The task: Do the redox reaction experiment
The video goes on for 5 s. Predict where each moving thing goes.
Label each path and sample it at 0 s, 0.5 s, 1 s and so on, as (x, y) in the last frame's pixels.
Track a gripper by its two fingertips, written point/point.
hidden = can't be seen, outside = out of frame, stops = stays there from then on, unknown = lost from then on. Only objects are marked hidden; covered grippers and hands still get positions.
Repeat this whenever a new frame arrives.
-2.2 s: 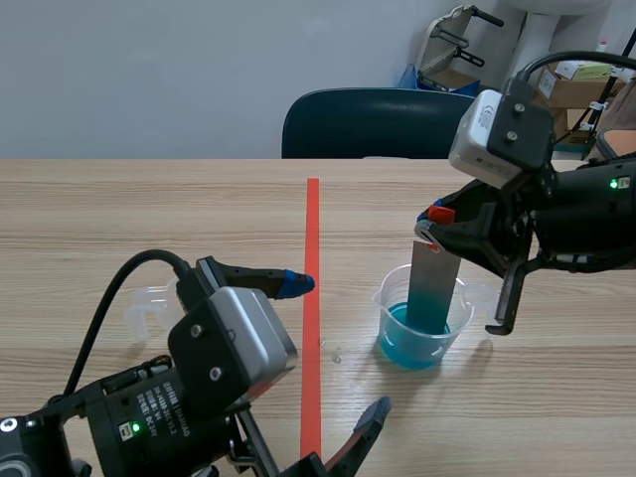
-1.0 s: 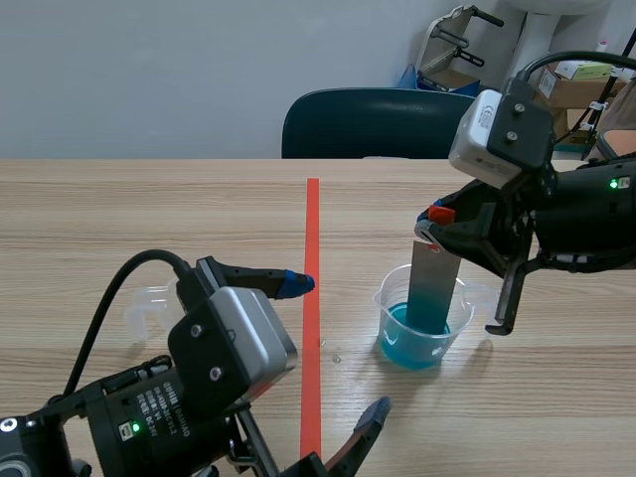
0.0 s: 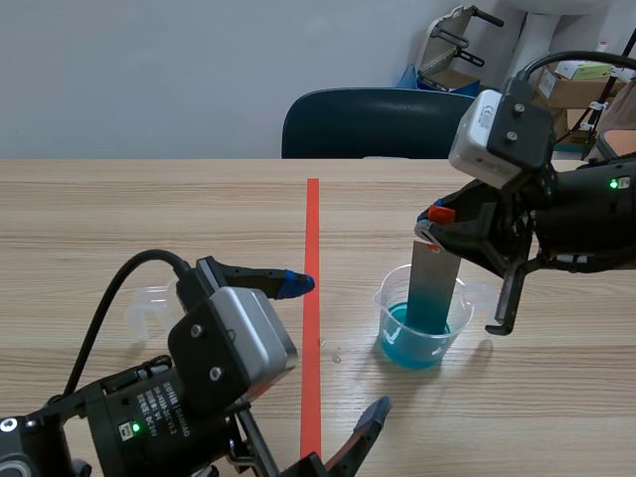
metal strip with red clip: (432, 279) (432, 279) (432, 279) (432, 279) (436, 274) (438, 252) (439, 226) (443, 206) (446, 199) stops
robot's right gripper: (425, 231)/(426, 230) (425, 231)/(426, 230) (425, 231)/(426, 230) (425, 231)/(426, 230) (431, 230)/(431, 228) (431, 188)/(431, 186) (431, 150)/(432, 148) (443, 121)/(444, 119) (447, 117)/(448, 115) stops

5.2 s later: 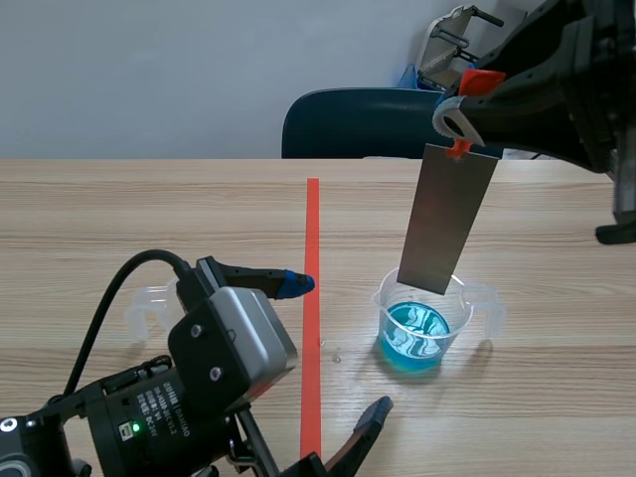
robot's left gripper: (308, 292)/(380, 393) (308, 292)/(380, 393) (308, 292)/(380, 393) (308, 292)/(380, 393) (308, 292)/(380, 393) (308, 292)/(380, 393) (338, 341)/(338, 341) (343, 254)/(343, 254) (348, 270)/(348, 270) (360, 259)/(360, 259) (350, 260)/(350, 260)

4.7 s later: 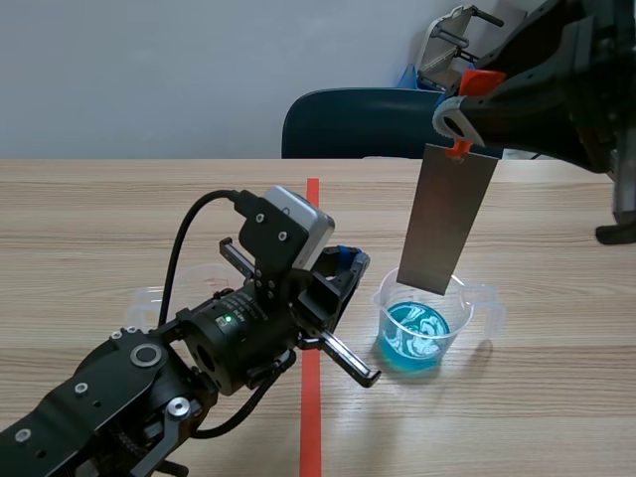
robot's left gripper: (359, 258)/(359, 258) (321, 251)/(321, 251) (197, 279)/(233, 320) (33, 304)/(115, 395) outside/(33, 467) outside outside outside/(9, 455) stops

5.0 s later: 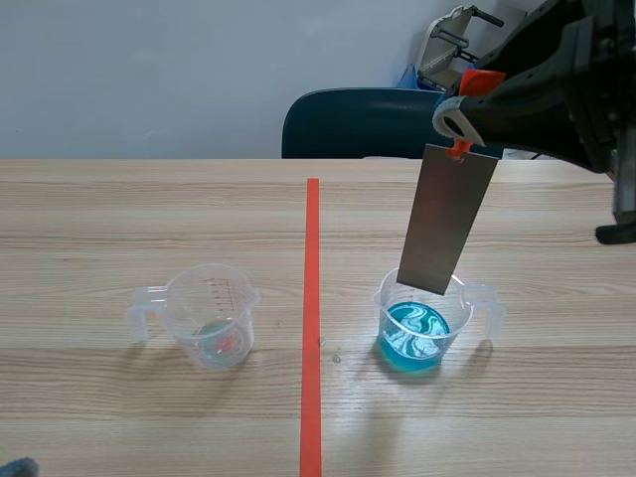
metal strip with red clip: (447, 199) (447, 199) (447, 199) (448, 200) (440, 195) (383, 171) (270, 168) (206, 172) (162, 179) stops
robot's right gripper: (447, 117)/(447, 115) (447, 117)/(447, 115) (447, 117)/(447, 115) (447, 117)/(447, 115) (448, 116)/(449, 114) (374, 76)/(374, 73) (229, 72)/(230, 70) (146, 70)/(147, 68) (108, 78)/(109, 77) (102, 81)/(103, 80) (102, 81)/(104, 80)

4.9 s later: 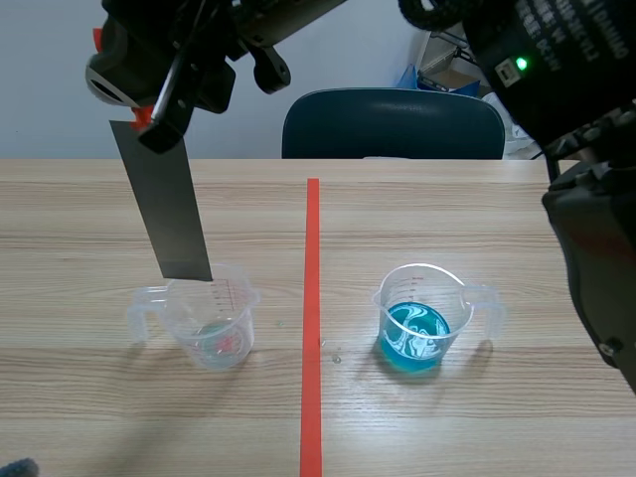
metal strip with red clip: (160, 180) (161, 179) (161, 179) (163, 179) (165, 179) (165, 179) (165, 179) (167, 187) (172, 199) (178, 218) (196, 260)
robot's right gripper: (102, 81)/(104, 80) (102, 81)/(104, 80) (103, 82)/(104, 80) (107, 83)/(108, 81) (107, 83)/(108, 81) (107, 83)/(108, 81) (107, 83)/(108, 81) (107, 83)/(108, 81) (103, 83)/(104, 81) (139, 134)/(140, 133) (161, 203)/(162, 202)

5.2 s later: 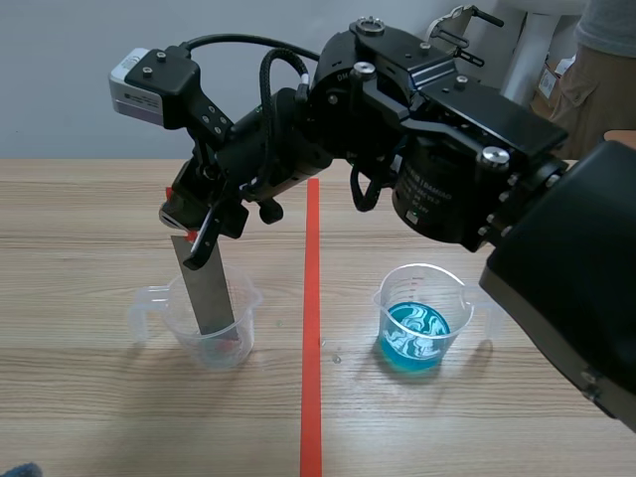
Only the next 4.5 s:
metal strip with red clip: (203, 276) (202, 276) (200, 281) (200, 295) (203, 313) (205, 330) stops
robot's right gripper: (168, 213)/(169, 212) (163, 212)/(164, 211) (116, 290)/(157, 206) (58, 353)/(105, 256) (43, 354)/(96, 258) (43, 354)/(96, 258) (43, 354)/(96, 258) (43, 354)/(96, 258) (51, 354)/(101, 258) (51, 354)/(101, 258)

